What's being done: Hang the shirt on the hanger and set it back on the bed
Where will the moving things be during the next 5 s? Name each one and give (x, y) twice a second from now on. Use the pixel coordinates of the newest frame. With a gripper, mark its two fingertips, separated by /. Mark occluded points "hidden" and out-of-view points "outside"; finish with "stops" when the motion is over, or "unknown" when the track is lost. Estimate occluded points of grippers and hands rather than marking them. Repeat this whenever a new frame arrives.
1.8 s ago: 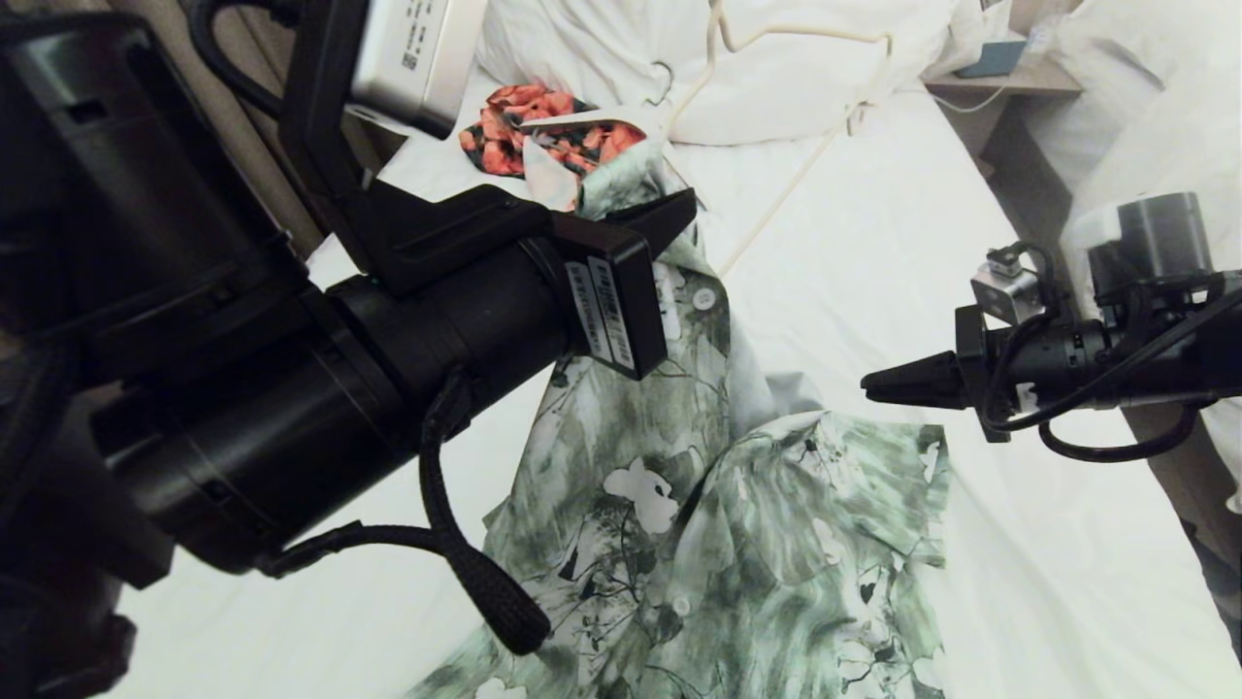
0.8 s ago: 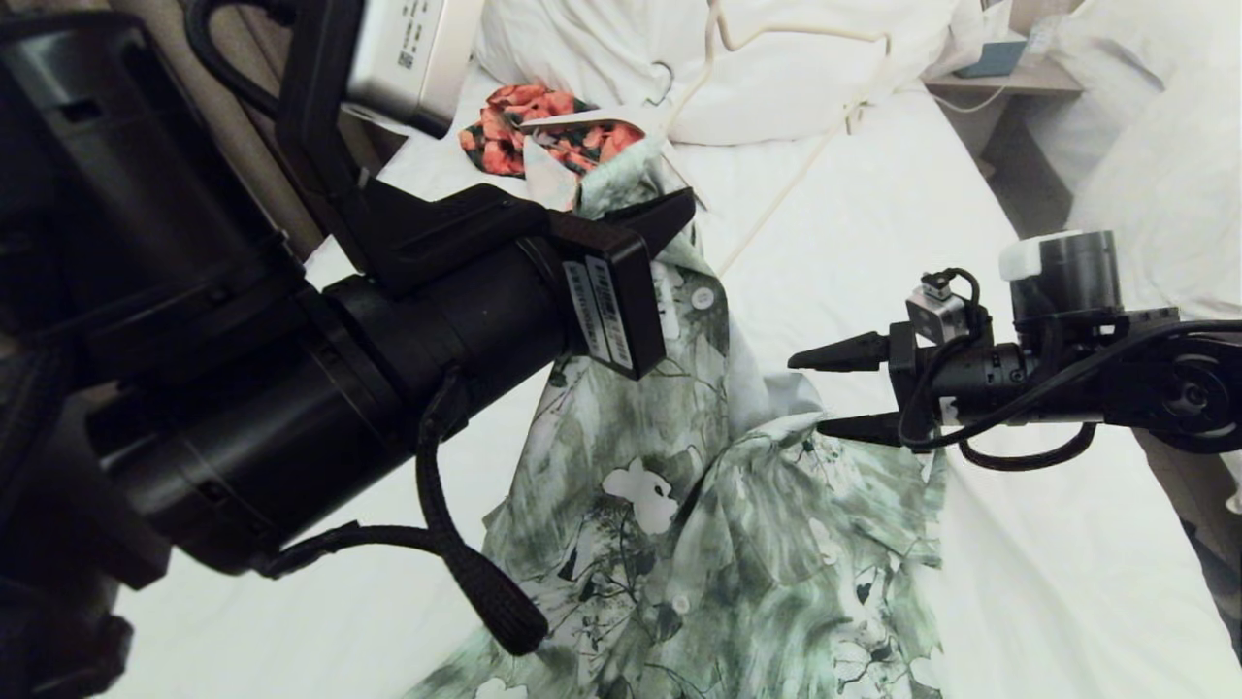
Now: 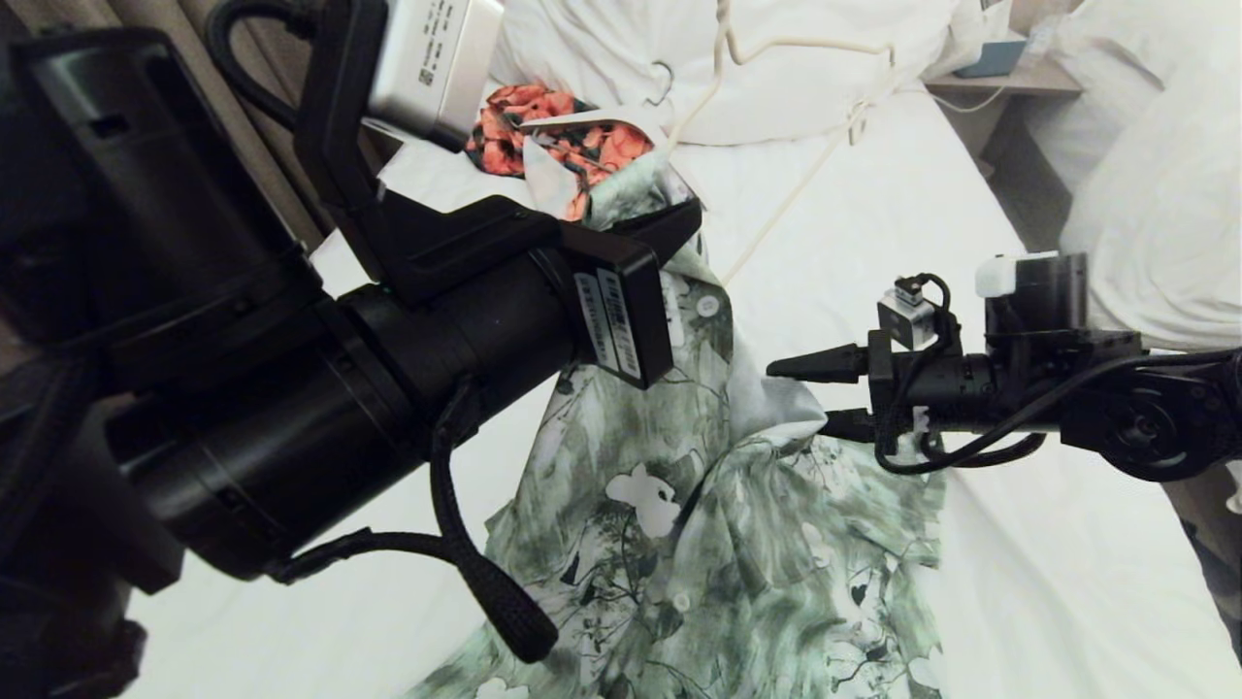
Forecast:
green floral shirt: (699, 520) (703, 525) (721, 533) (758, 543) (776, 534) (793, 520) (800, 514) (803, 517) (813, 520) stops
cream wire hanger: (761, 140) (768, 159) (784, 206) (811, 291) (810, 317) (813, 311) (828, 309) (836, 318) (851, 334) (866, 350) (862, 335)
robot's left gripper: (688, 216)/(697, 218) (686, 214)/(695, 216) (726, 271)/(735, 274) (746, 362)/(754, 366) (735, 405)/(743, 410) (724, 419)/(732, 425) (755, 450)/(763, 456) (758, 414)/(767, 420) (774, 445)/(783, 451) (797, 483)/(806, 489) (785, 460)/(794, 466)
robot's right gripper: (769, 375)/(789, 424) (777, 399)/(778, 400) (844, 367)/(845, 368) (915, 341)/(916, 343) (949, 322)/(949, 323) (956, 299)/(957, 301) (955, 280)/(955, 281) (922, 299)/(923, 300) (924, 282)/(924, 283) (923, 281)/(924, 283) (936, 285)/(936, 286)

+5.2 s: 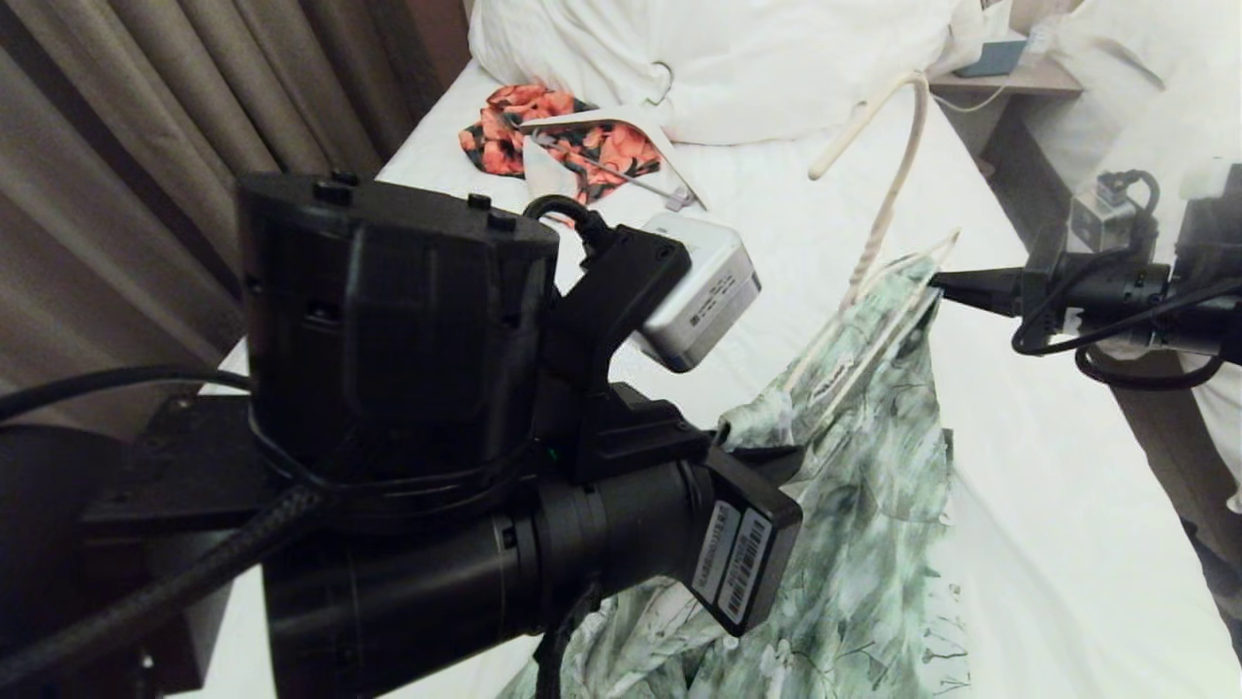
green floral shirt: (815, 524) (820, 520) (831, 513) (836, 510) (826, 534) (831, 534) (830, 533) (826, 529) (825, 528) (825, 528) (833, 521)
cream wire hanger: (858, 326) (864, 331) (869, 340) (874, 346) (876, 369) (883, 360) (883, 354) (883, 345) (881, 341) (882, 341) (891, 355)
robot's left gripper: (786, 456)/(795, 462) (787, 460)/(796, 466) (791, 469)/(800, 475) (796, 479)/(805, 486) (808, 494)/(817, 500) (824, 481)/(833, 488) (821, 475)/(831, 481) (818, 465)/(827, 471) (816, 462)/(826, 468) (816, 463)/(826, 469) (820, 477)/(830, 483)
robot's right gripper: (936, 284)/(936, 286) (939, 279)/(939, 280) (946, 266)/(947, 267) (958, 243)/(958, 245) (951, 211)/(951, 213) (973, 176)/(973, 178) (990, 182)/(991, 184) (909, 267)/(943, 303) (880, 259)/(928, 309) (896, 287)/(898, 290) (911, 274)/(913, 275)

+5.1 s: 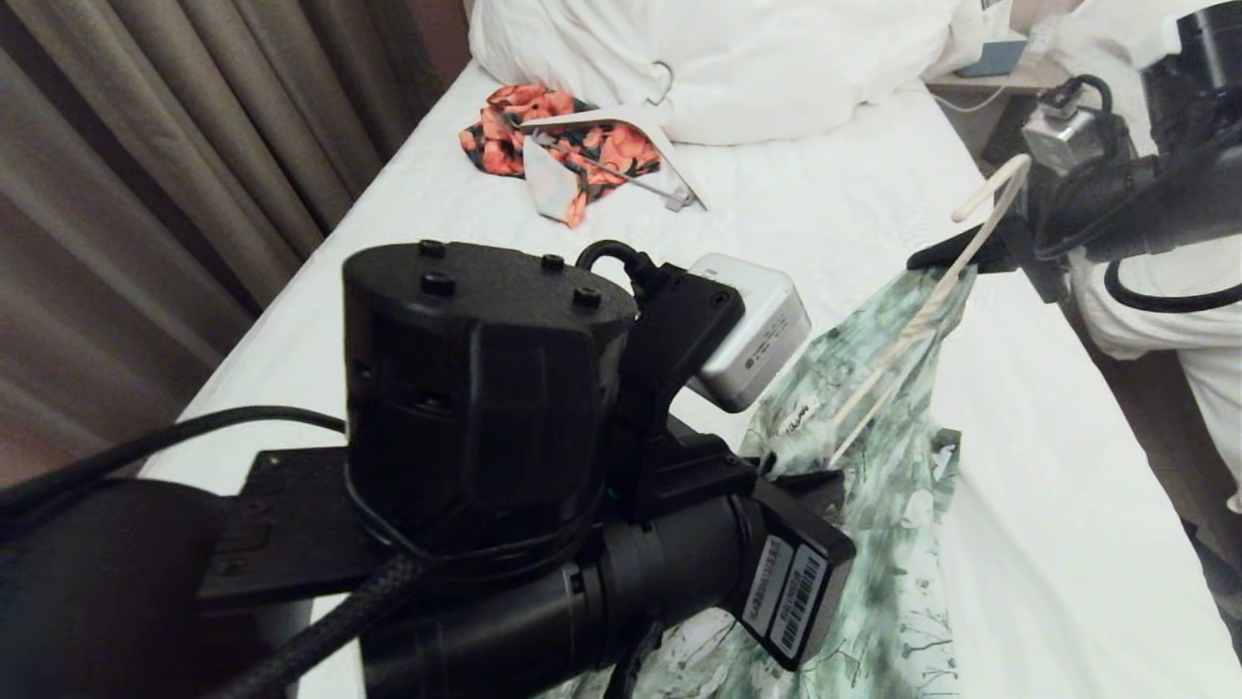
green floral shirt: (834, 520) (862, 488) (878, 434) (897, 398) (909, 398) (903, 389) (877, 396) (808, 465) (780, 497) stops
cream wire hanger: (893, 357) (929, 292) (946, 248) (950, 222) (948, 218) (929, 210) (912, 198) (824, 365) (786, 446) stops
robot's left gripper: (823, 477)/(833, 483) (874, 418)/(885, 423) (902, 362)/(914, 366) (912, 339)/(923, 342) (897, 288)/(909, 289) (864, 256)/(874, 257) (852, 225)/(863, 226) (842, 189)/(852, 188) (846, 193)/(856, 193) (845, 196)/(855, 196) (848, 205)/(858, 204)
robot's right gripper: (915, 268)/(916, 270) (917, 223)/(919, 225) (917, 187)/(918, 190) (951, 166)/(951, 169) (980, 164)/(981, 168) (1021, 169)/(1022, 173) (1003, 203)/(1004, 206) (981, 164)/(1000, 239) (973, 148)/(1004, 259) (997, 288)/(1001, 293) (1038, 407)/(1046, 407)

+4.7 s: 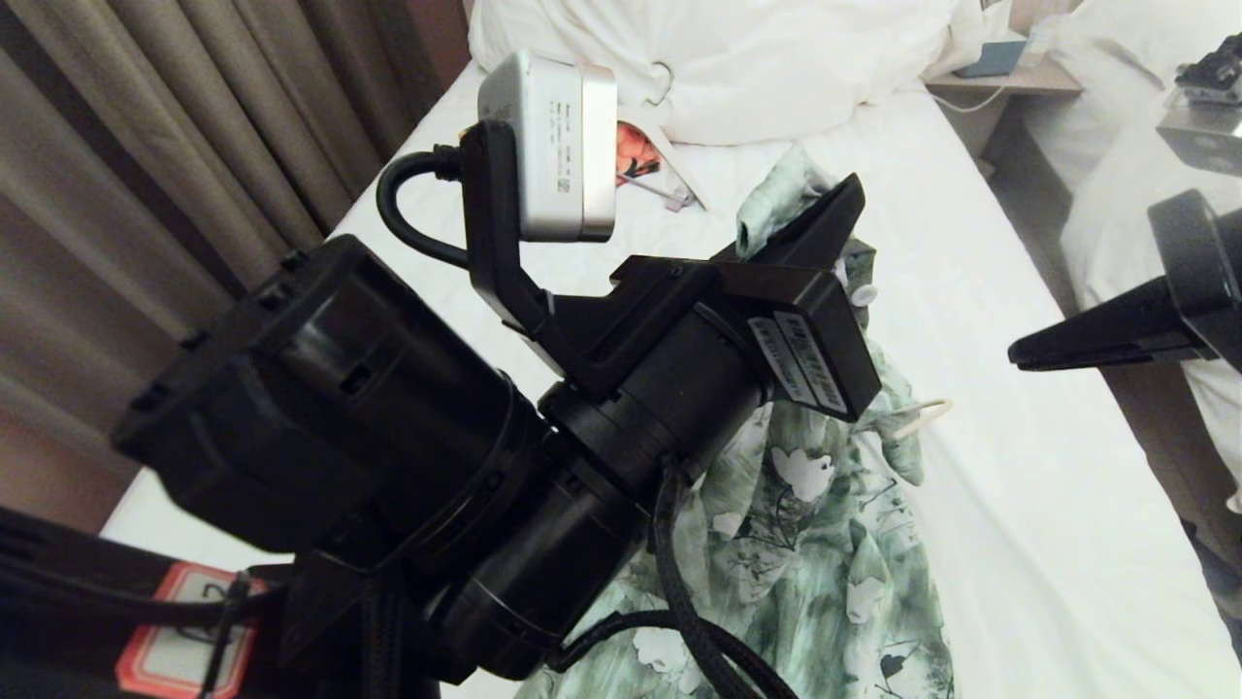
cream wire hanger: (788, 450) (790, 453) (792, 454) (790, 452) (787, 446) (784, 440) (777, 432) (772, 424) (782, 406) (798, 382) (804, 369)
robot's left gripper: (846, 199)/(856, 199) (848, 206)/(859, 206) (847, 206)/(857, 206) (847, 207)/(857, 206) (847, 206)/(857, 206) (847, 207)/(858, 207) (847, 206)/(857, 206) (844, 202)/(854, 202) (804, 187)/(813, 187) (830, 255)/(840, 257) (792, 271)/(801, 274)
robot's right gripper: (1020, 361)/(1021, 362) (1029, 428)/(1072, 425) (1008, 465)/(1081, 418) (949, 465)/(1023, 387) (899, 407)/(986, 325) (860, 379)/(953, 303) (816, 349)/(912, 284) (813, 315)/(863, 287) (872, 274)/(875, 272) (902, 204)/(906, 202) (908, 181)/(911, 180)

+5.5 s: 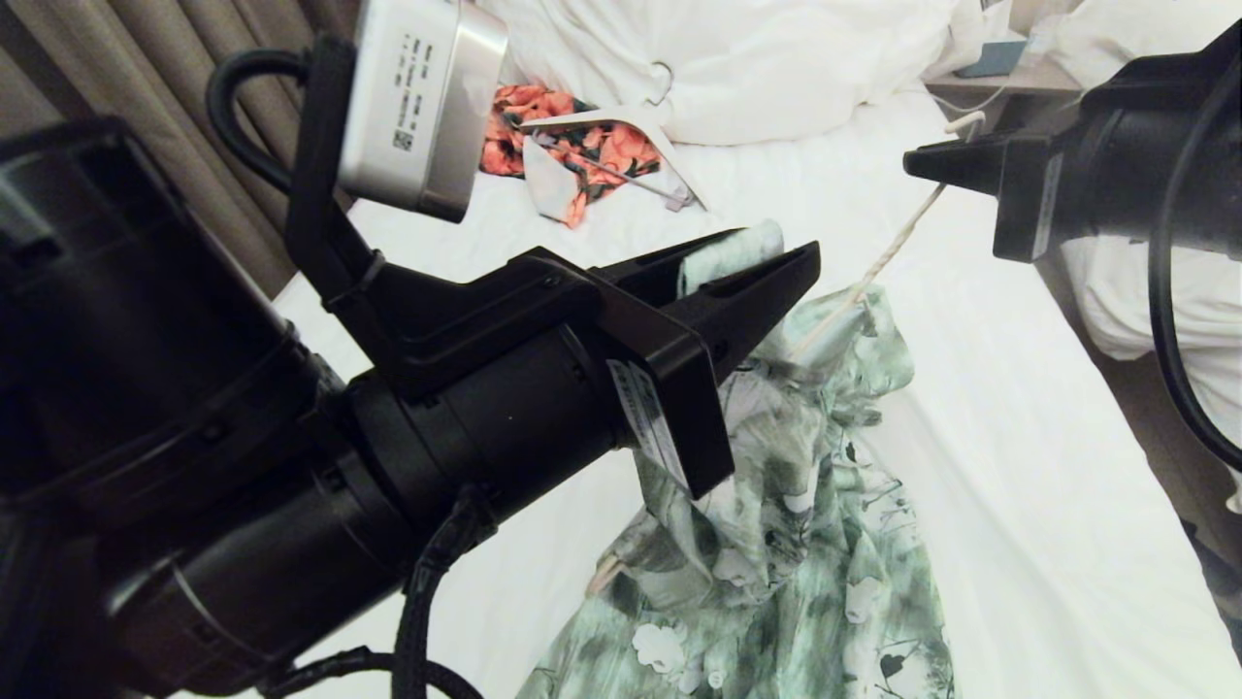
green floral shirt: (772, 509) (772, 512) (768, 485) (782, 438) (779, 413) (770, 420) (778, 412) (797, 390) (800, 400) stops
cream wire hanger: (809, 361) (818, 359) (836, 300) (858, 212) (862, 165) (847, 189) (851, 200) (871, 187) (876, 207) (872, 232) (869, 226)
robot's left gripper: (756, 251)/(814, 271) (735, 259)/(875, 313) (713, 235)/(900, 304) (673, 196)/(880, 266) (654, 190)/(863, 259) (561, 115)/(609, 120) (462, 157)/(464, 157) (465, 193)/(467, 194) (474, 198)/(476, 199) (513, 224)/(515, 224) (535, 239)/(537, 240)
robot's right gripper: (911, 161)/(915, 160) (923, 131)/(927, 130) (945, 43)/(949, 42) outside outside outside outside outside outside outside outside

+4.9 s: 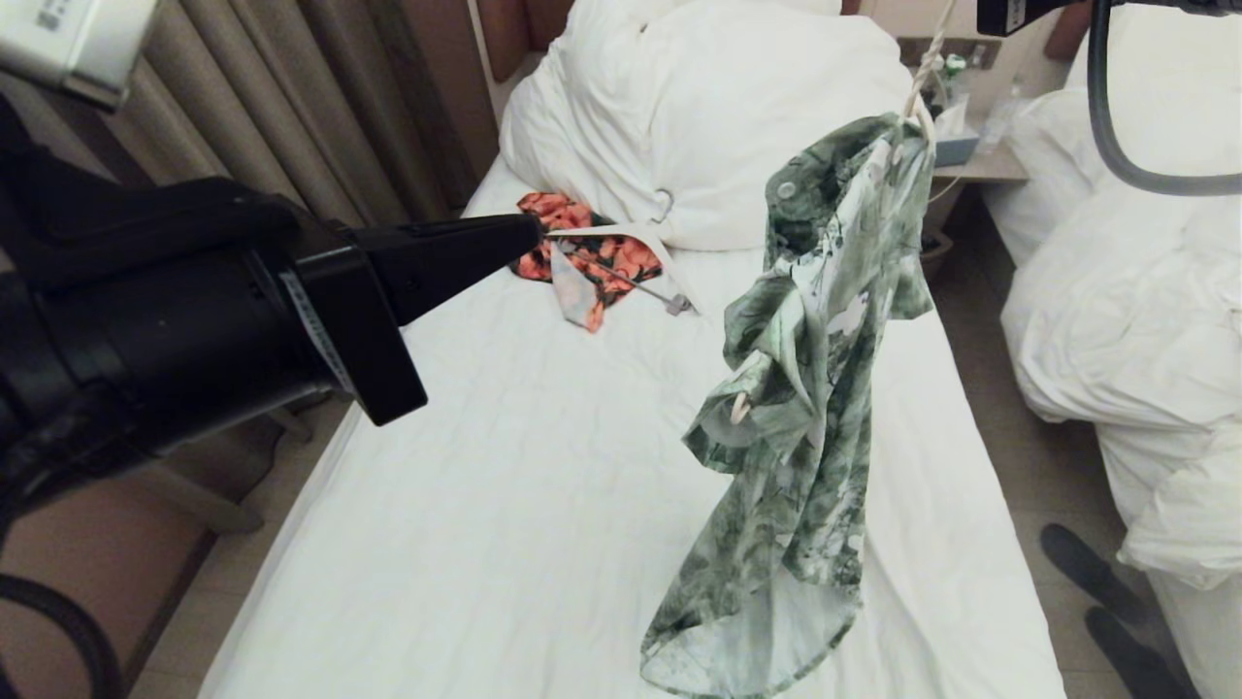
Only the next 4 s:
green floral shirt: (796, 404) (814, 380) (811, 384) (855, 361) (849, 353) (840, 346) (831, 340) stops
cream wire hanger: (867, 229) (882, 205) (885, 210) (920, 201) (910, 195) (897, 190) (885, 184) stops
robot's left gripper: (534, 239)/(536, 240) (532, 236)/(534, 237) (532, 237)/(534, 238) (595, 292)/(597, 293) (770, 374)/(802, 391) (805, 386)/(916, 426) (755, 388)/(868, 432) (739, 359)/(855, 398) (737, 380)/(850, 430)

